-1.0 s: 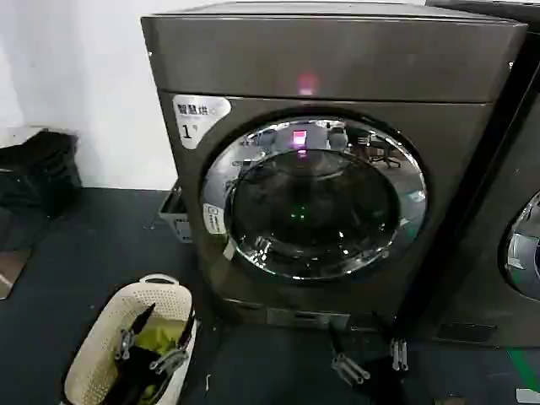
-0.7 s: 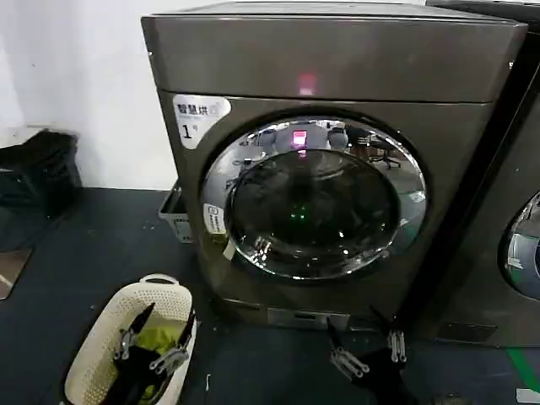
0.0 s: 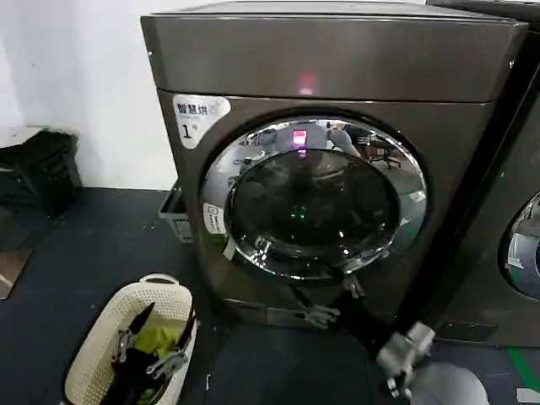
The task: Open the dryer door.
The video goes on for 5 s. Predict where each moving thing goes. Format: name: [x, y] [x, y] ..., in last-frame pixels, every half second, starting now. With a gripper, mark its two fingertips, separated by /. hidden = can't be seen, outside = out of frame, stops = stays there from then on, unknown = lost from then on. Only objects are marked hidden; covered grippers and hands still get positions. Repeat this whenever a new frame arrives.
round chrome-rimmed dryer door: [314, 199] [314, 199] [314, 199] [314, 199] [312, 204] [309, 215] [310, 233] [316, 256] [322, 268] [337, 282] [386, 305]
robot's left gripper: [148, 308]/[186, 319] [144, 313]/[182, 324] [144, 312]/[183, 323] [144, 310]/[183, 320] [127, 298]/[164, 306] [103, 257]/[138, 265] [122, 229]/[154, 237] [166, 212]/[192, 225] [246, 209]/[265, 228] [287, 230]/[304, 255] [333, 244]/[350, 275]
robot's right gripper: [278, 275]/[304, 253] [235, 250]/[257, 226] [209, 240]/[231, 217] [194, 237]/[215, 214] [194, 256]/[213, 230] [202, 290]/[214, 256] [221, 343]/[223, 301] [268, 381]/[260, 331] [373, 323]/[382, 283] outside outside

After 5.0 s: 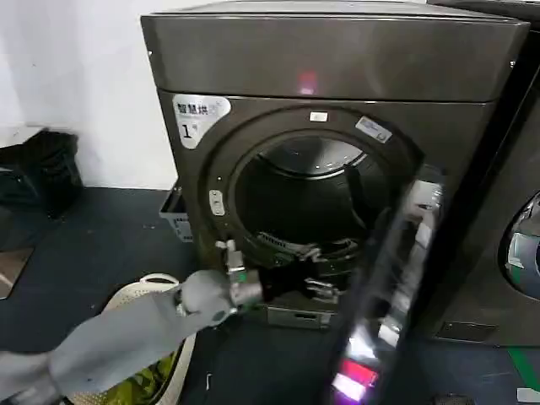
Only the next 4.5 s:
round chrome-rimmed dryer door: [386, 305] [486, 307] [511, 291] [516, 271] stops
robot's left gripper: [333, 244]/[350, 275] [390, 262]/[406, 298] [424, 254]/[442, 292] [460, 247]/[482, 286] [402, 236]/[422, 273] [284, 238]/[303, 269] [181, 276]/[190, 309] [110, 311]/[101, 347] [102, 317]/[90, 352] [100, 324]/[85, 360]

